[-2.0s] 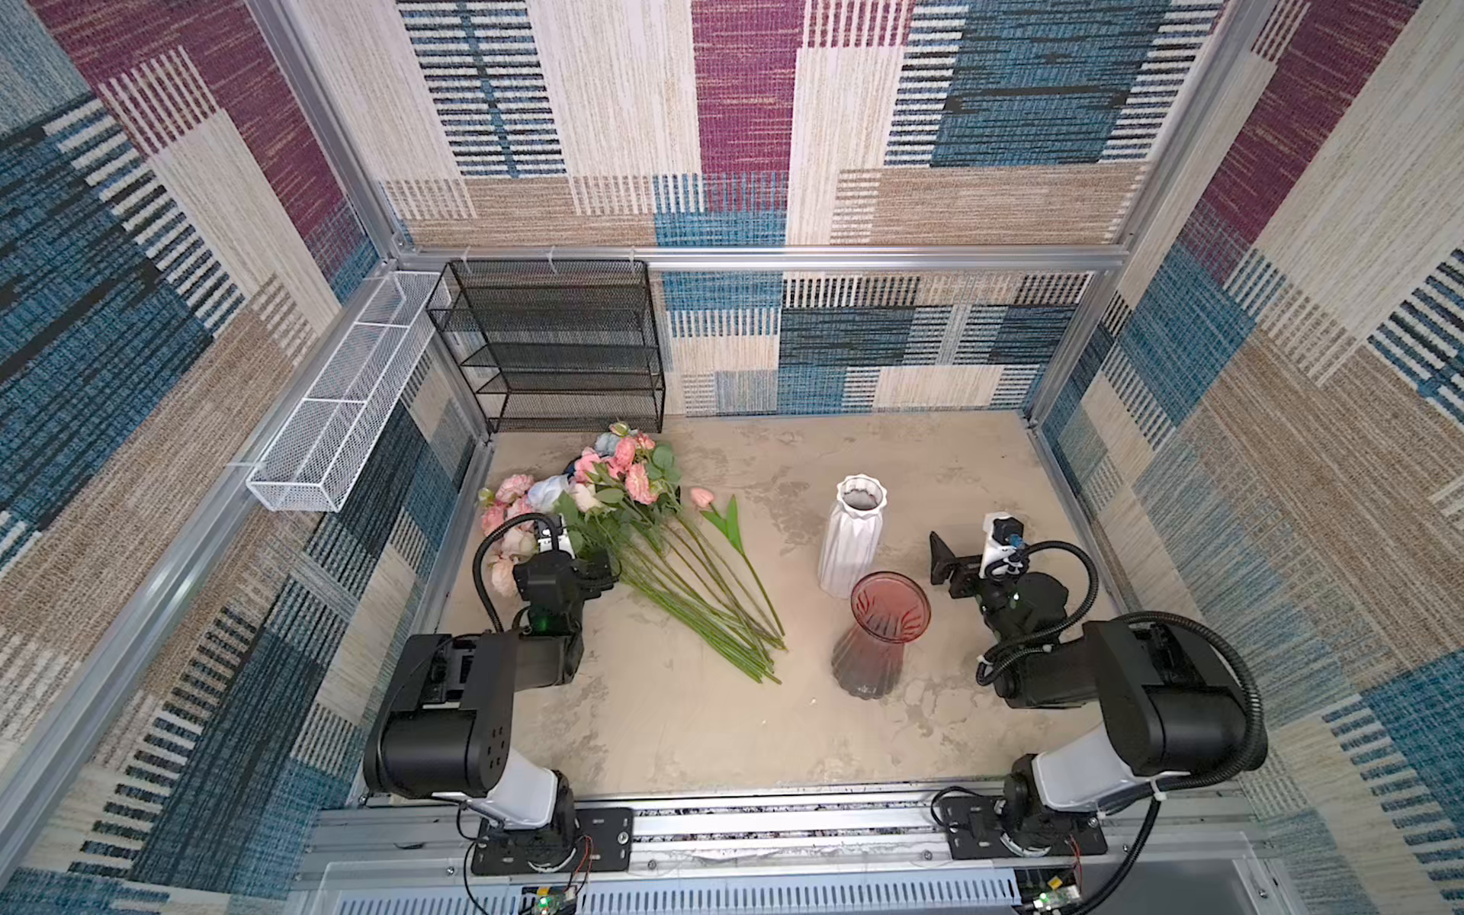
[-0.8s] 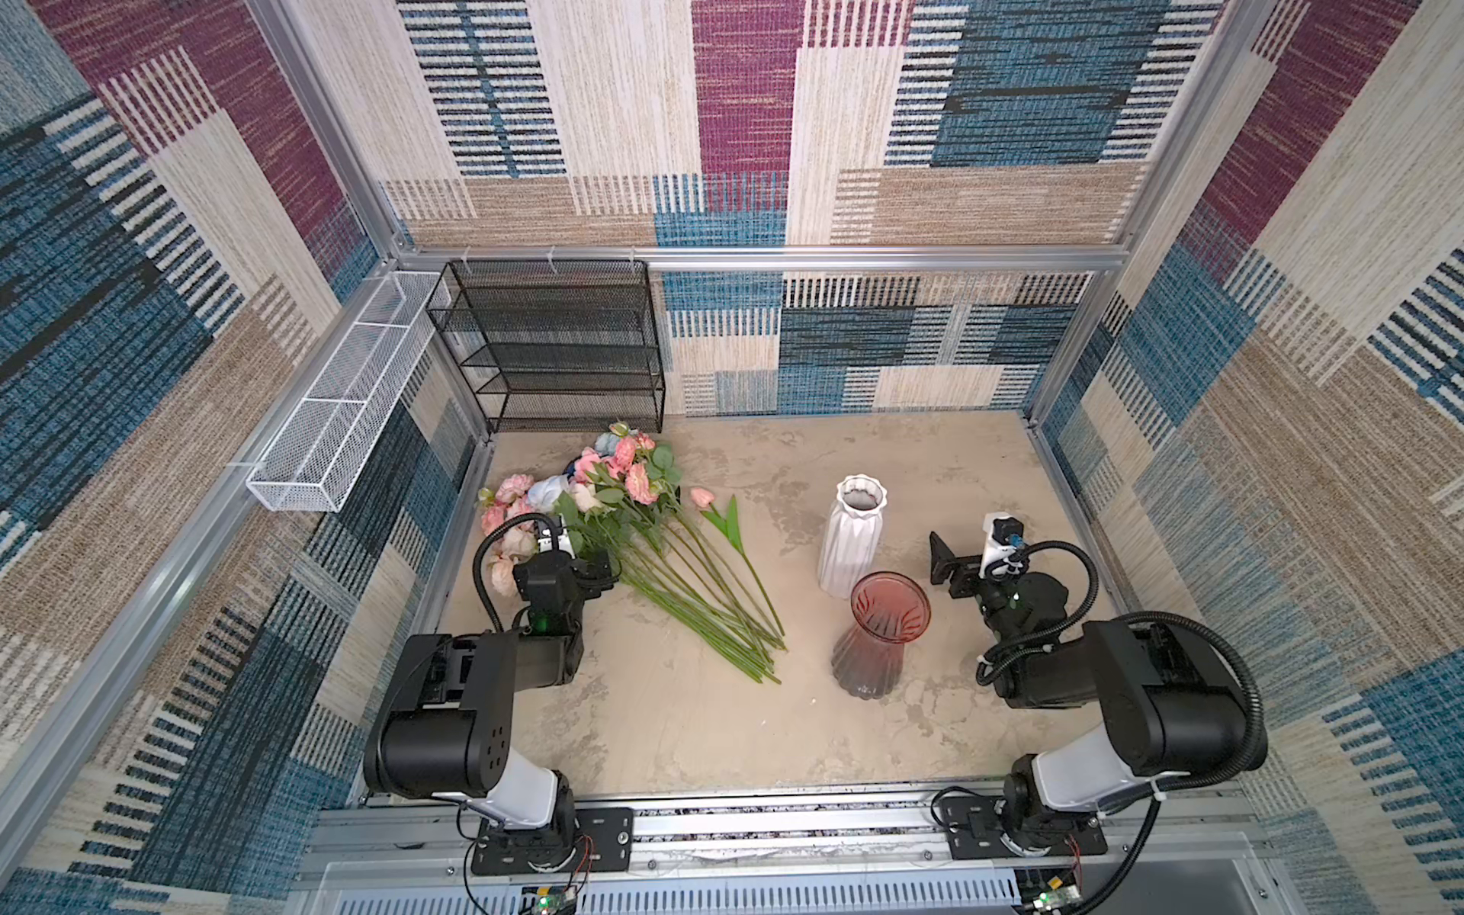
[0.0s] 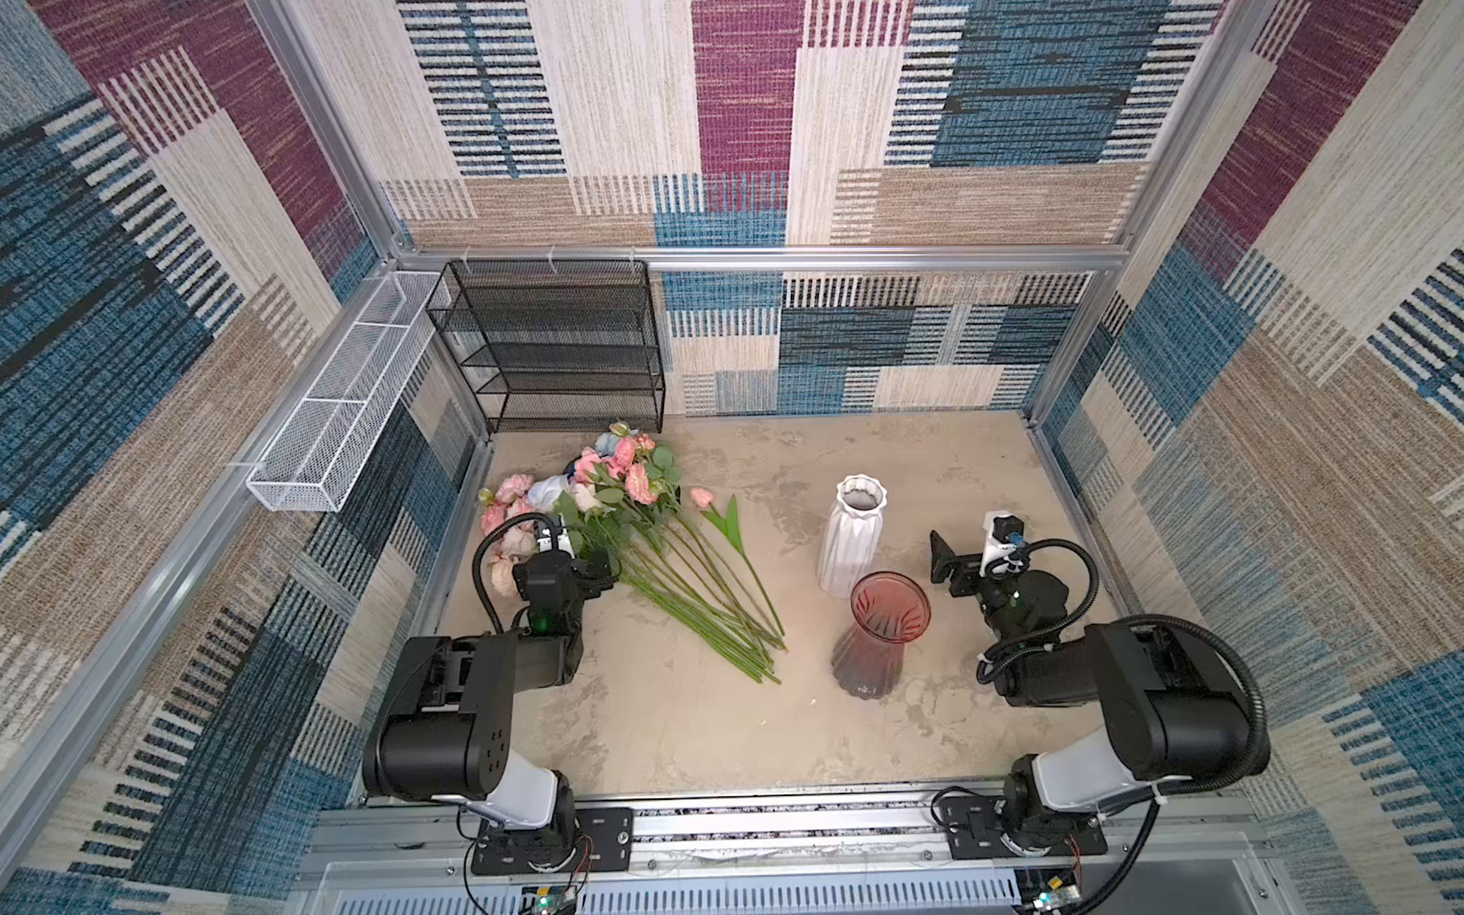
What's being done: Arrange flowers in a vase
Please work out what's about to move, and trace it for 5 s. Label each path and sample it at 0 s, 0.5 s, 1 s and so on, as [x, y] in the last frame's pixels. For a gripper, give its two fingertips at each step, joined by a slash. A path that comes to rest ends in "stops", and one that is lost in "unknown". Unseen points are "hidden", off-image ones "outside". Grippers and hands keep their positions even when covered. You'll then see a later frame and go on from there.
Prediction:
white ribbed vase: [851, 538] [851, 538] [851, 538] [851, 538] [851, 538] [851, 538] [851, 538] [851, 538] [851, 531] [866, 498] [910, 451]
left gripper: [611, 556]/[615, 574] [579, 496]/[595, 515] [541, 469]/[563, 491] [592, 469]/[608, 494] [664, 487]/[670, 521] [691, 513]/[693, 555] [714, 543]/[716, 586] stops
right gripper: [931, 579]/[933, 533] [954, 538]/[965, 492] [979, 501]/[1003, 467] [953, 496]/[958, 455] [914, 496]/[899, 445] [880, 502]/[862, 454] [846, 523]/[826, 483] [844, 527]/[827, 493] [848, 501]/[837, 481] [869, 454]/[861, 436] [903, 412]/[903, 391]

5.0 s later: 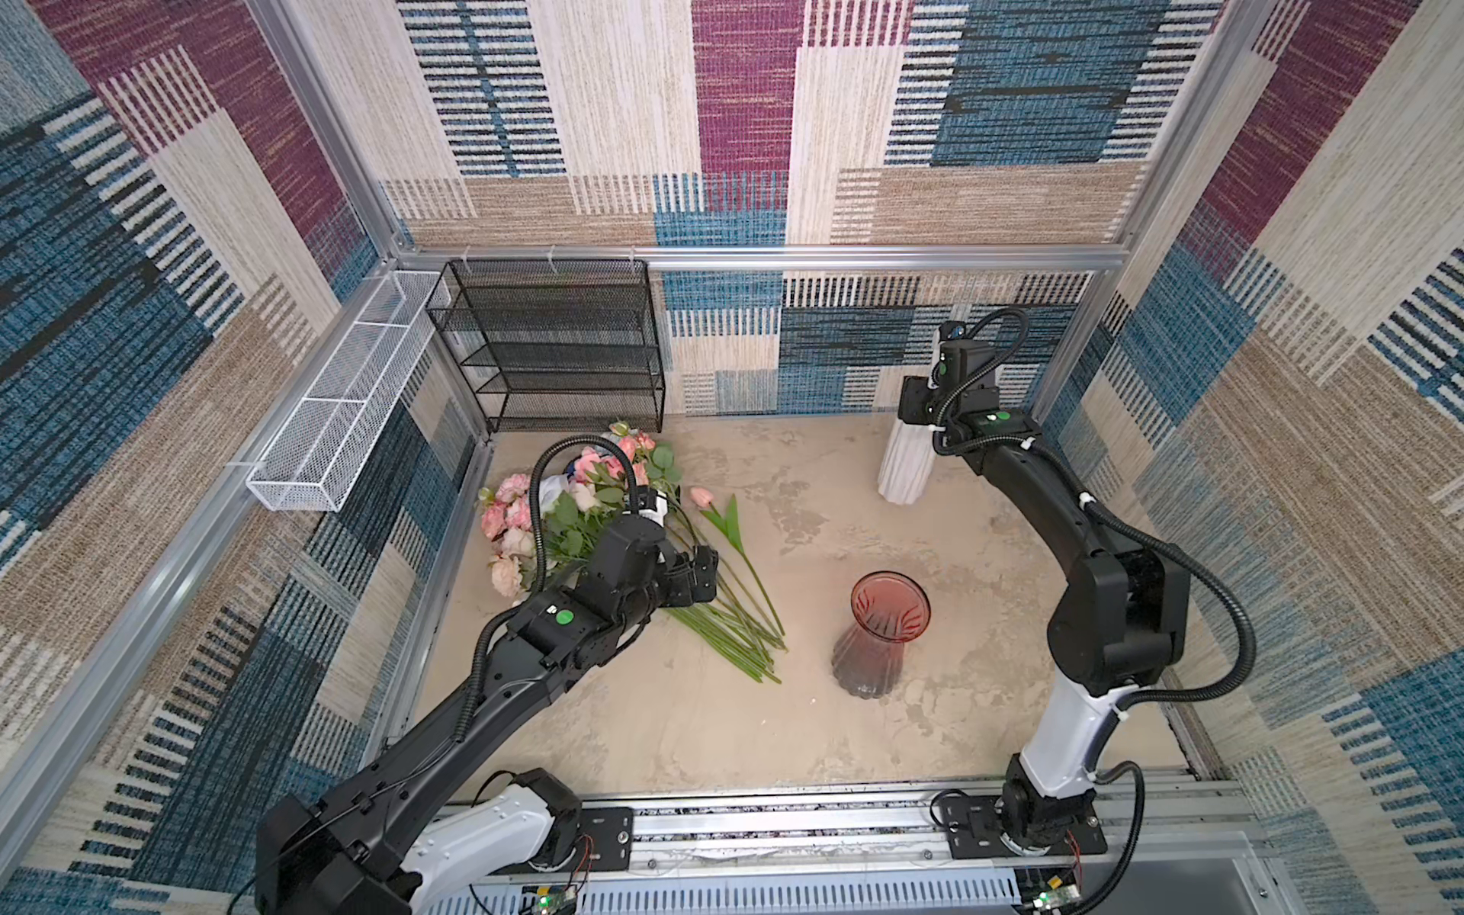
red glass vase: [878, 634] [878, 634] [878, 634] [878, 634] [878, 634] [878, 634] [878, 634] [878, 634] [878, 634] [853, 595] [820, 566]
left gripper: [714, 549]/[714, 592] [709, 551]/[709, 595] [707, 551]/[707, 595] [694, 548]/[696, 593] [662, 534]/[668, 577] [642, 520]/[652, 551] [671, 529]/[682, 550] [684, 542]/[695, 556] stops
right gripper: [904, 412]/[904, 391] [890, 414]/[890, 389] [894, 395]/[896, 359] [891, 403]/[886, 357] [890, 447]/[878, 392] [891, 497]/[873, 444] [896, 549]/[878, 503] [906, 604]/[885, 572] [897, 604]/[887, 591] [883, 574]/[876, 565] [847, 544]/[841, 533]

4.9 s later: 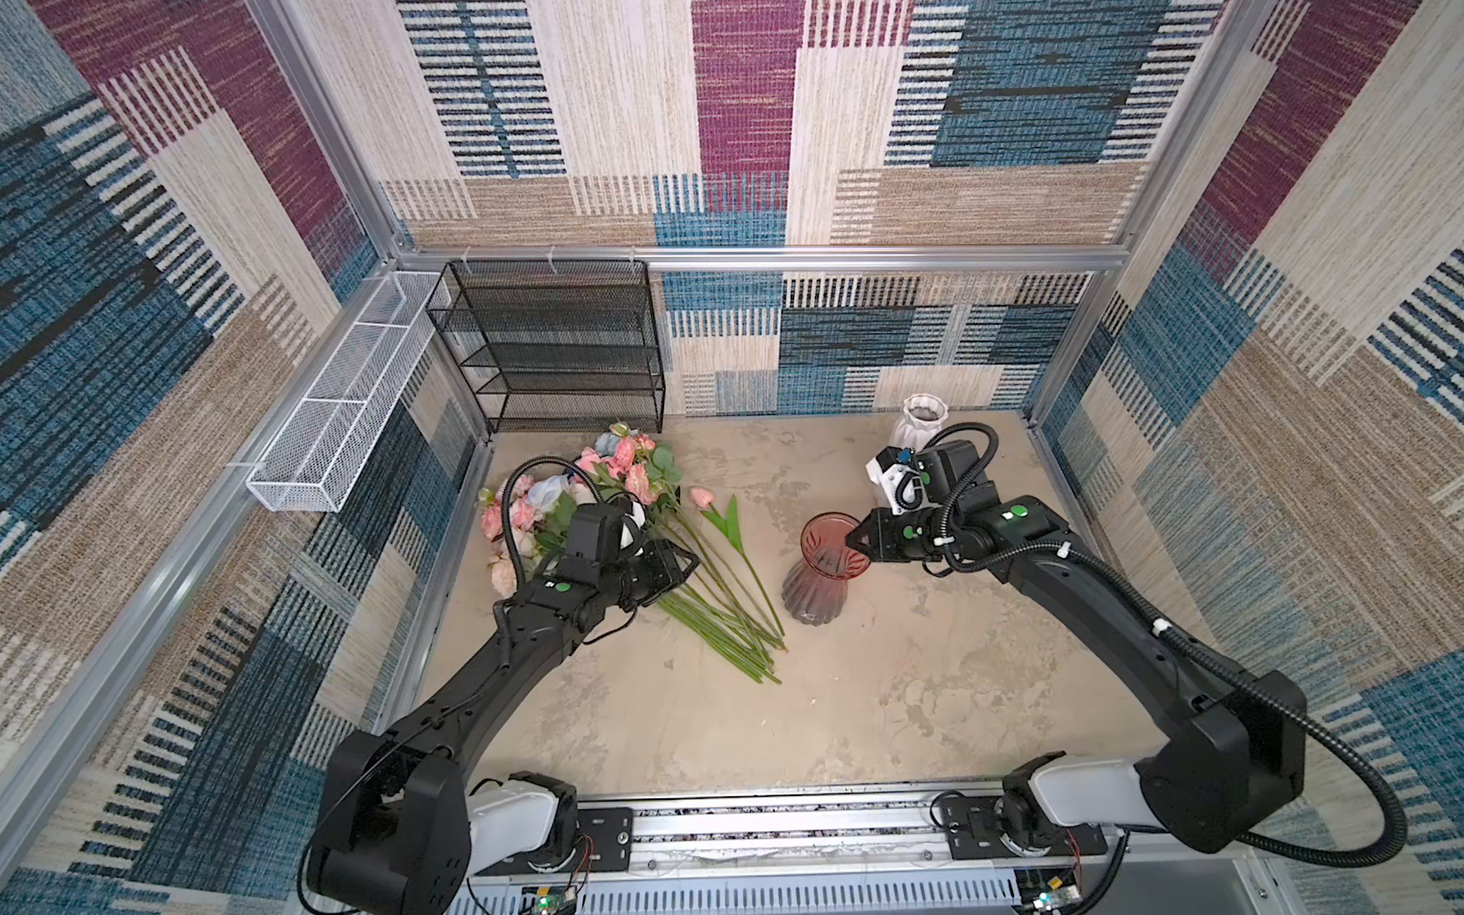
red glass vase: [823, 567] [796, 556] stops
peach multi-bloom flower stem: [670, 515] [670, 515] [670, 515] [670, 515] [670, 515] [669, 513] [664, 474] [678, 418] [707, 377] [753, 332] [848, 269]
left gripper: [689, 547]/[698, 560] [688, 546]/[697, 560] [681, 531]/[692, 551] [683, 508]/[694, 531] [684, 503]/[692, 522] [680, 512]/[685, 519] [678, 497]/[683, 504] [702, 469]/[704, 476] [718, 460]/[724, 471] [669, 450]/[706, 481] [631, 500]/[675, 508]
right gripper: [851, 544]/[846, 535] [824, 540]/[812, 516] [871, 544]/[843, 496] [894, 548]/[865, 492] [899, 549]/[871, 492] [899, 551]/[872, 492] [864, 550]/[844, 493] [776, 548]/[774, 497] [716, 546]/[724, 504] [741, 499]/[744, 486] [795, 411]/[799, 404]

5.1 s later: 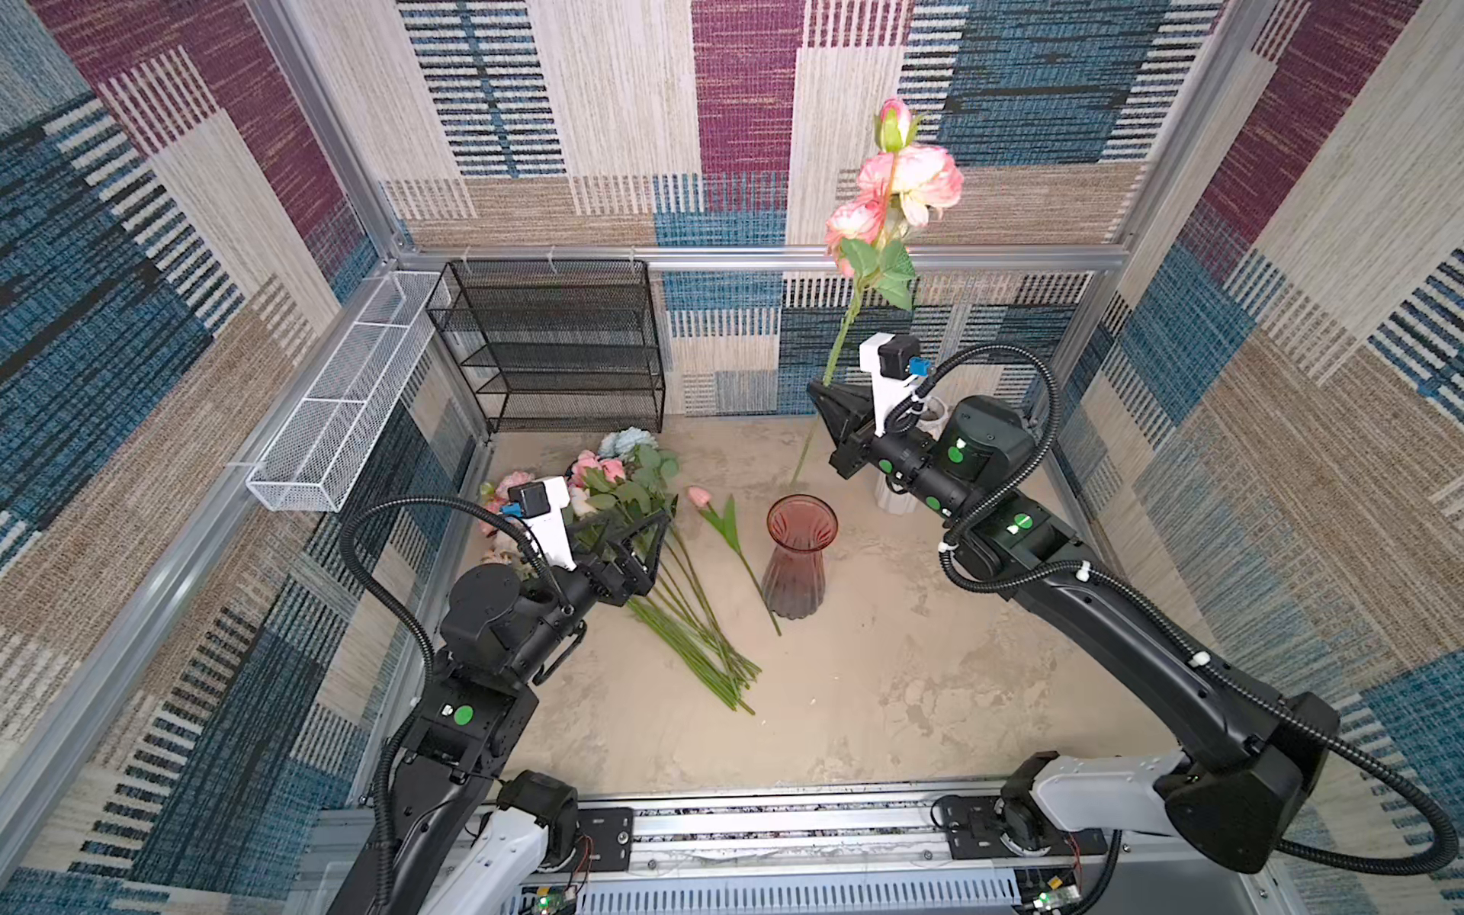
peach multi-bloom flower stem: [869, 256] [828, 396] [820, 410] [811, 425] stops
pink long-stemmed rose: [640, 544] [640, 544] [640, 544] [640, 544] [643, 537] [645, 528] [585, 470] [596, 475] [638, 551] [649, 593] [653, 594]
white long-stemmed flower: [638, 567] [638, 567] [638, 567] [638, 567] [638, 565] [638, 563] [630, 543] [642, 552] [653, 590] [654, 605] [654, 602]
left gripper: [625, 512]/[668, 515] [643, 535]/[677, 540] [644, 536]/[675, 550] [645, 537]/[673, 561] [647, 538]/[665, 555] [650, 538]/[656, 544] [617, 516]/[624, 525] [624, 528]/[630, 538] [646, 569]/[653, 581] stops
right gripper: [808, 391]/[812, 384] [794, 474]/[819, 462] [808, 486]/[837, 471] [823, 498]/[854, 481] [830, 502]/[862, 484] [835, 503]/[867, 485] [838, 507]/[869, 485] [835, 511]/[865, 486] stops

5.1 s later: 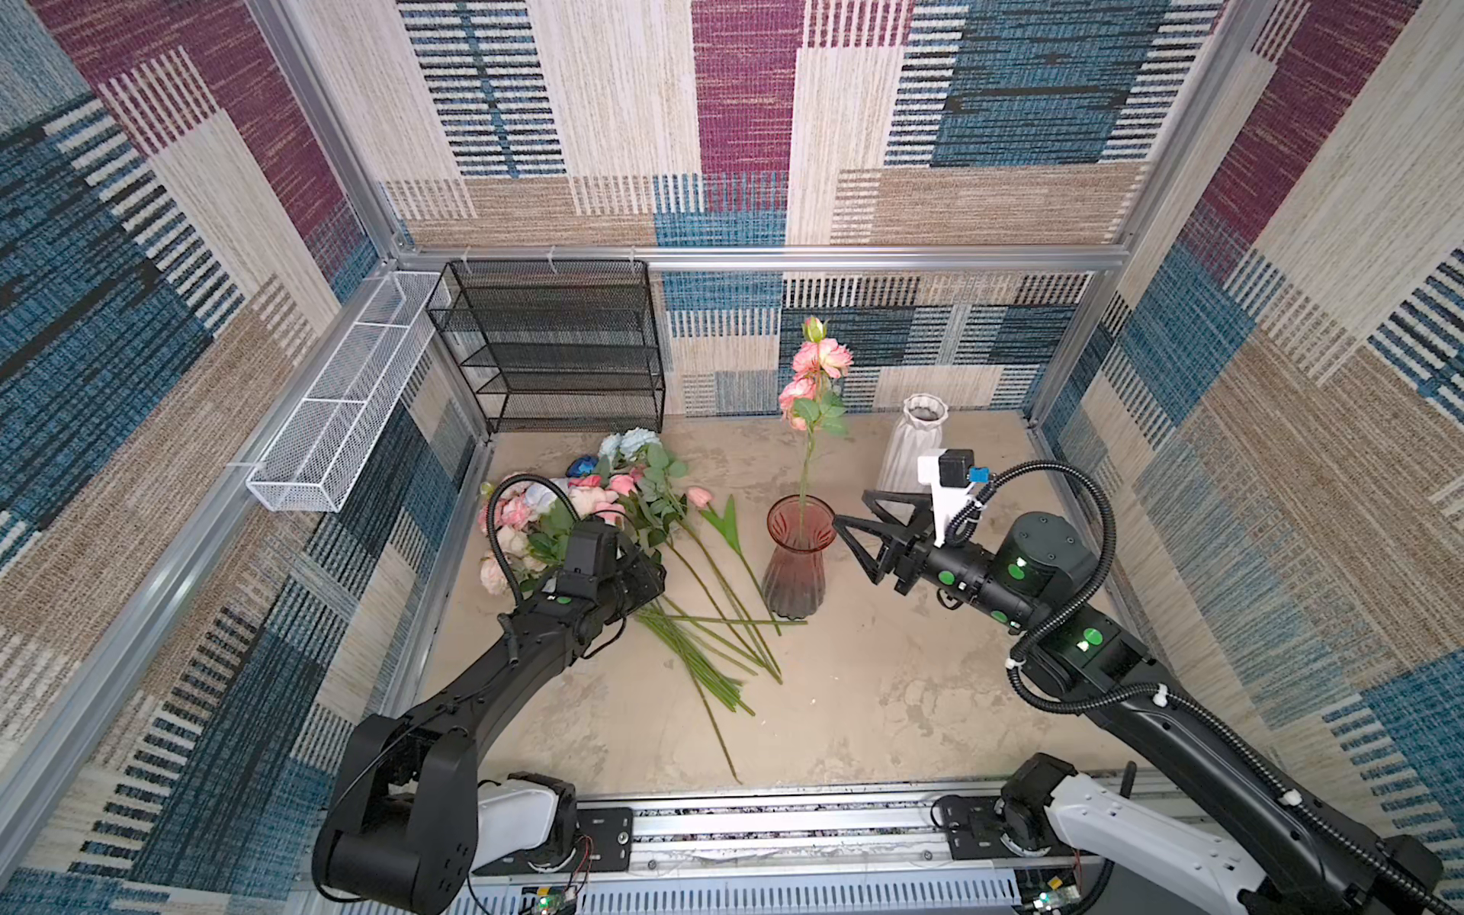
pink long-stemmed rose: [654, 595] [654, 595] [654, 595] [648, 541] [647, 517] [666, 599] [675, 624] [675, 624] [673, 621] [661, 540] [661, 432]
white long-stemmed flower: [654, 602] [654, 602] [654, 602] [661, 563] [666, 547] [667, 608] [675, 622] stops
left gripper: [645, 563]/[663, 583] [647, 563]/[666, 583] [652, 574]/[659, 581] [649, 535]/[656, 543] [646, 509]/[655, 521] [641, 533]/[660, 557] [650, 560]/[670, 588] [676, 639]/[691, 666] [685, 665]/[692, 676] [673, 615]/[677, 622] [689, 565]/[691, 572]
right gripper: [835, 519]/[865, 492] [837, 519]/[867, 494] [837, 519]/[869, 494] [840, 518]/[871, 492] [829, 526]/[858, 497] [767, 575]/[792, 542] [726, 622]/[753, 592] [738, 607]/[766, 581] [750, 602]/[783, 579] [762, 592]/[798, 567] [732, 544]/[762, 496]

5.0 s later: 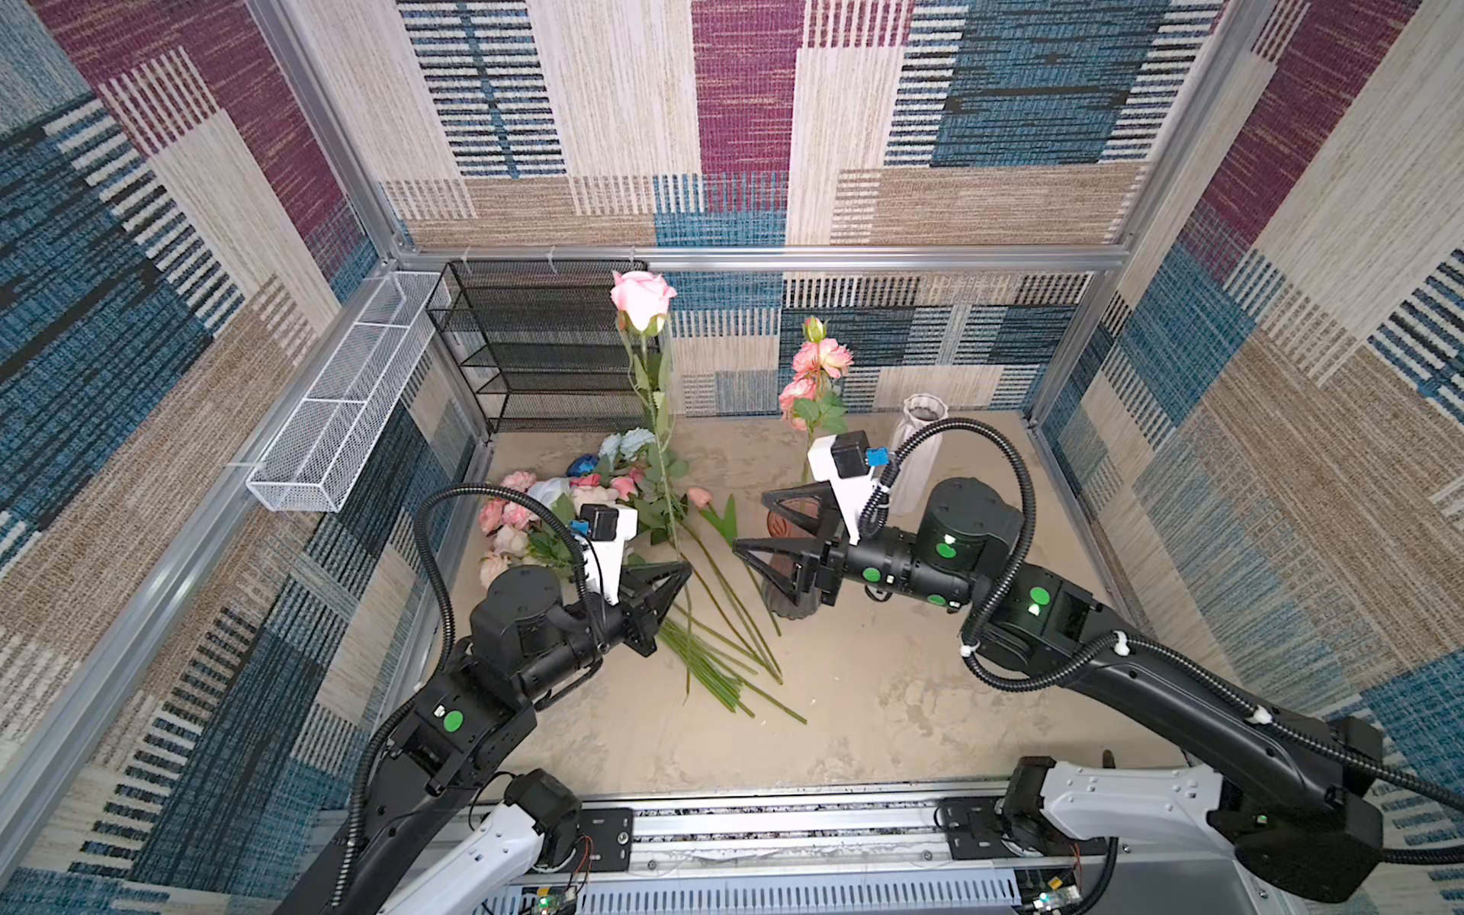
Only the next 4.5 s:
pink long-stemmed rose: [661, 432] [723, 421] [760, 407] [797, 393] [822, 393] [829, 416] [835, 435] stops
white long-stemmed flower: [675, 622] [675, 622] [675, 622] [675, 622] [675, 622] [675, 622] [675, 618] [677, 596] [679, 574] [675, 579]
left gripper: [689, 565]/[691, 572] [734, 588]/[734, 595] [700, 578]/[720, 589] [666, 569]/[706, 584] [644, 566]/[691, 586] [641, 576]/[674, 598] [640, 581]/[661, 605] [647, 571]/[662, 588] [655, 560]/[663, 571] [661, 554]/[673, 570]
right gripper: [732, 544]/[762, 496] [695, 528]/[721, 490] [737, 495]/[754, 468] [778, 462]/[787, 447] [808, 453]/[818, 443] [820, 481]/[842, 465] [831, 503]/[863, 483] stops

